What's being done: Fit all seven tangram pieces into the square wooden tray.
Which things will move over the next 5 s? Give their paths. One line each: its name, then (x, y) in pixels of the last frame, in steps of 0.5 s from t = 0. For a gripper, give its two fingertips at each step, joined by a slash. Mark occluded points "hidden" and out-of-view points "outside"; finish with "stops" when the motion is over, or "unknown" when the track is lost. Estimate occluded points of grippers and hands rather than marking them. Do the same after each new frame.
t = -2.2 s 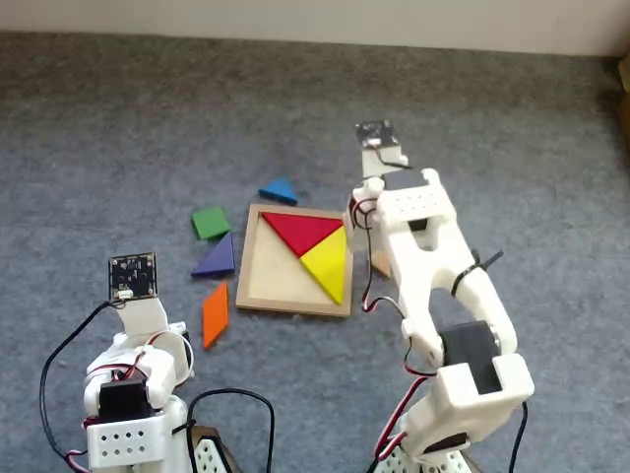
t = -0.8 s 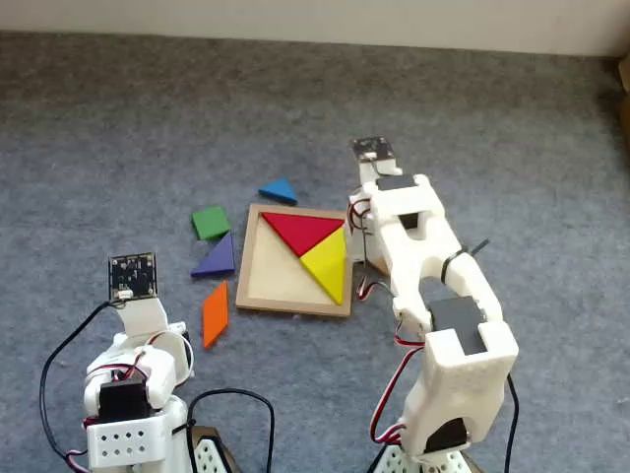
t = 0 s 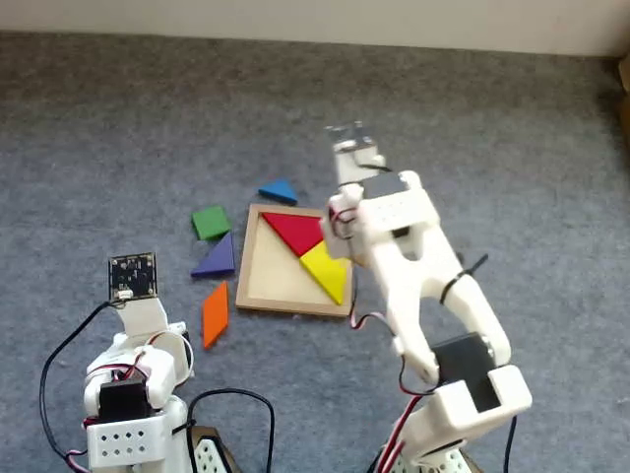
left gripper: (177, 372)/(165, 374) (177, 372)/(165, 374) (177, 372)/(165, 374) (177, 372)/(165, 374) (177, 372)/(165, 374) (177, 372)/(165, 374) (177, 372)/(165, 374) (177, 372)/(165, 374) (177, 372)/(165, 374) (184, 368)/(170, 368) (171, 323)/(156, 321)
right gripper: (345, 258)/(372, 251) (299, 277)/(321, 259) (285, 266)/(314, 258) (292, 263)/(315, 274) (289, 254)/(308, 273) (287, 237)/(312, 257) (310, 248)/(345, 257) (351, 274)/(387, 280) (390, 302)/(422, 310) (407, 281)/(433, 295) (407, 296)/(429, 305)

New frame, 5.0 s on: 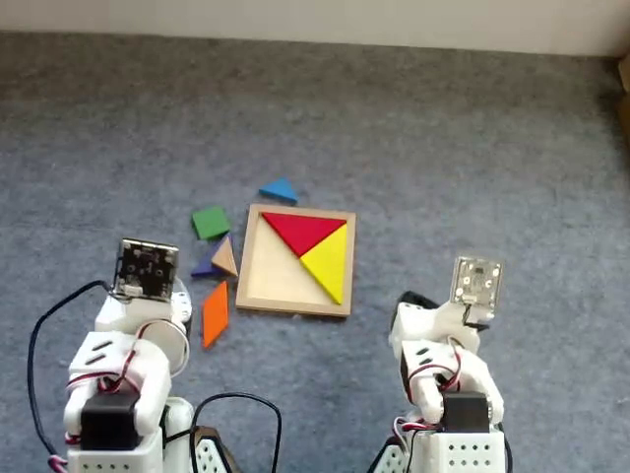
small tan triangle: (225, 257) (225, 257) (227, 259) (228, 260) (231, 263) (243, 272) (263, 283) (280, 290) (290, 294) (300, 295) (309, 295)
left gripper: (171, 323)/(156, 321) (205, 305)/(167, 296) (221, 293)/(186, 283) (238, 280)/(205, 271) (248, 272)/(220, 264) (256, 277)/(234, 267) (273, 290)/(258, 274) (283, 301)/(282, 277) (294, 308)/(291, 280) (294, 305)/(287, 279) (291, 299)/(279, 276)
right gripper: (407, 296)/(429, 305) (405, 308)/(427, 316) (408, 308)/(430, 316) stops

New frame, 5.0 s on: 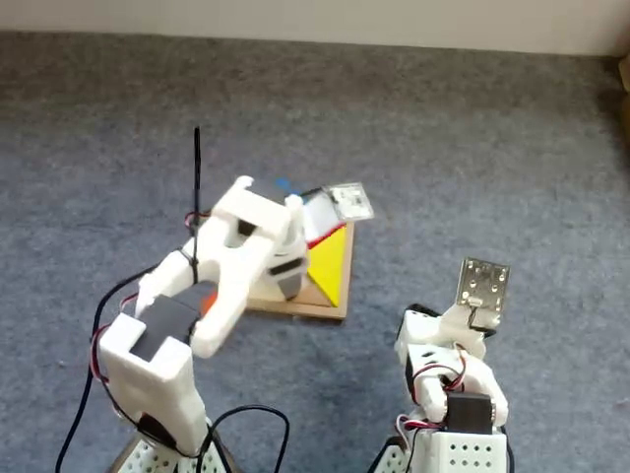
small tan triangle: (309, 295) (313, 295) (318, 296) stops
green square: hidden hidden hidden (211, 223) (211, 223) (210, 223) (207, 218) (203, 211) (209, 212) (255, 246) (291, 274)
left gripper: (291, 299)/(279, 276) (277, 268)/(256, 250) (262, 237)/(233, 223) (248, 207)/(211, 197) (234, 214)/(194, 212) (228, 218)/(193, 224) (225, 216)/(191, 221) (223, 212)/(188, 214) (230, 217)/(195, 214) (275, 257)/(243, 242) (309, 290)/(280, 265)

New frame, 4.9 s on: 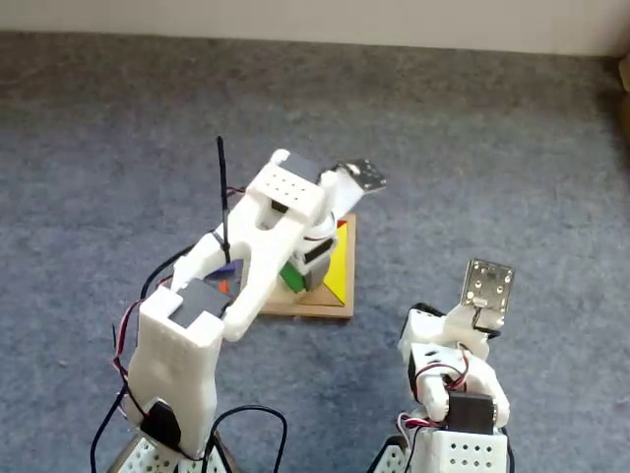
left gripper: (310, 290)/(281, 264) (307, 294)/(279, 268) (304, 299)/(276, 271) (290, 277)/(269, 257) (277, 255)/(262, 243) (276, 273)/(264, 267) (288, 278)/(278, 272) (247, 244)/(236, 238) (246, 244)/(226, 236) (304, 201)/(261, 197) (309, 201)/(267, 194)

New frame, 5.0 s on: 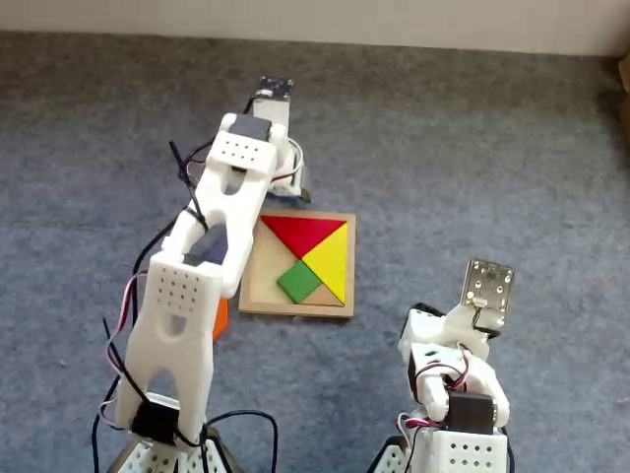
small blue triangle: (281, 192) (237, 190) (217, 187) (219, 187) (220, 186) (221, 185) (232, 200) (245, 218) (258, 236) (262, 242) (264, 246)
left gripper: (309, 201)/(267, 194) (252, 196)/(222, 191) (234, 193)/(203, 189) (242, 193)/(205, 189) (245, 185)/(207, 184) (240, 179)/(211, 178) (250, 198)/(223, 193) (263, 222)/(237, 212) (276, 246)/(251, 231) (282, 251)/(252, 237) (288, 251)/(251, 241)

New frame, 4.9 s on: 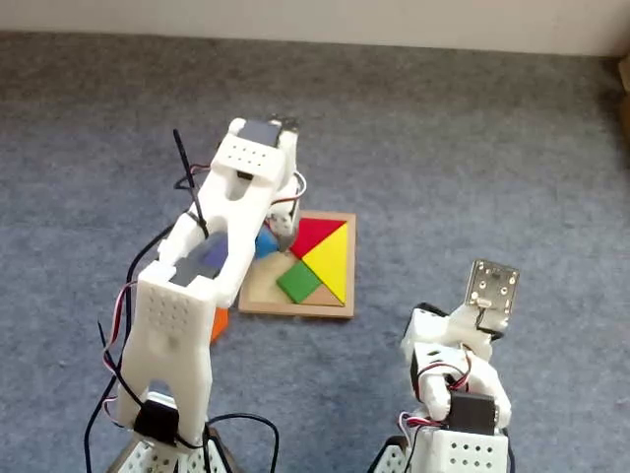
small blue triangle: (263, 245) (267, 250) (269, 253) (269, 253) (269, 253) (269, 253) (269, 253) (270, 253) (272, 254) (276, 257) (282, 259)
left gripper: (285, 250)/(251, 240) (300, 256)/(253, 245) (314, 260)/(258, 249) (334, 266)/(279, 252) (335, 267)/(288, 251) (282, 253)/(256, 243) (253, 245)/(241, 239) (262, 247)/(249, 241) (272, 246)/(260, 241) (281, 255)/(268, 250) (292, 266)/(279, 260)

